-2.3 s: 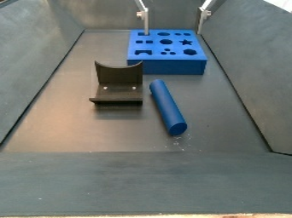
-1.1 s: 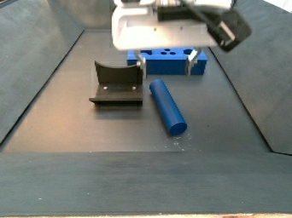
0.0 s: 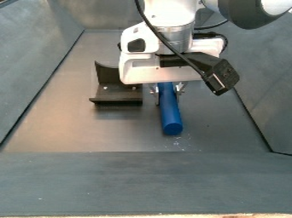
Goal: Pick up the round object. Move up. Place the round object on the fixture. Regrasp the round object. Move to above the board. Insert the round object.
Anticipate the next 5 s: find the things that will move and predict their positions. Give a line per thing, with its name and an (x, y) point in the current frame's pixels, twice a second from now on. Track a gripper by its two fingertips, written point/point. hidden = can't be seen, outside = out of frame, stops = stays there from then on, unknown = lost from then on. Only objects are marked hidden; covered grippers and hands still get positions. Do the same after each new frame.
blue cylinder: (169, 106) (169, 108) (170, 104) (171, 90) (174, 71) (179, 48) (165, 34) (144, 28) (131, 25) (118, 22) (119, 22)
gripper: (159, 101)/(174, 101) (158, 102)/(172, 101) (158, 101)/(173, 100) (159, 84)/(175, 82) (159, 66)/(177, 65) (161, 43)/(180, 42) (150, 30)/(169, 31) (131, 26)/(149, 28) (115, 26)/(133, 28) (108, 18)/(125, 20) (111, 15)/(127, 16)

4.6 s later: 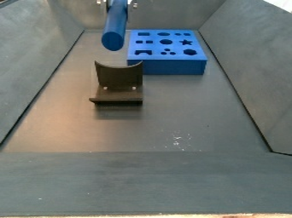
blue cylinder: (116, 21) (119, 22) (121, 24) (122, 27) (122, 43) (120, 61) (119, 67) stops
gripper: (109, 17)/(126, 19) (111, 15)/(127, 16) (112, 13)/(128, 13) (112, 12)/(128, 11) (114, 38)/(129, 38) (105, 52)/(136, 52) (100, 32)/(135, 33) (95, 4)/(133, 5) outside outside outside

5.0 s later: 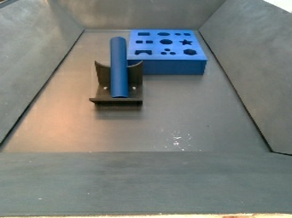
blue cylinder: (119, 67) (119, 67) (119, 67) (119, 67) (119, 67) (119, 67) (119, 67) (116, 63) (103, 43) (90, 21) (77, 6)
gripper: outside outside outside outside outside (99, 28)/(135, 26) (102, 50)/(135, 48) (107, 50)/(123, 49) (94, 24)/(112, 24) outside outside

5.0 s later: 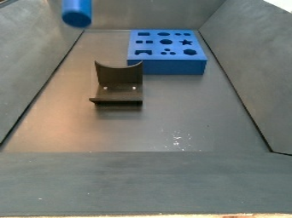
blue cylinder: (77, 6) (95, 1) (135, 0) hidden hidden (160, 0) (163, 12) (166, 19) (167, 20) (168, 19) (169, 19)
gripper: outside outside outside outside outside outside outside (160, 3)/(172, 3) stops

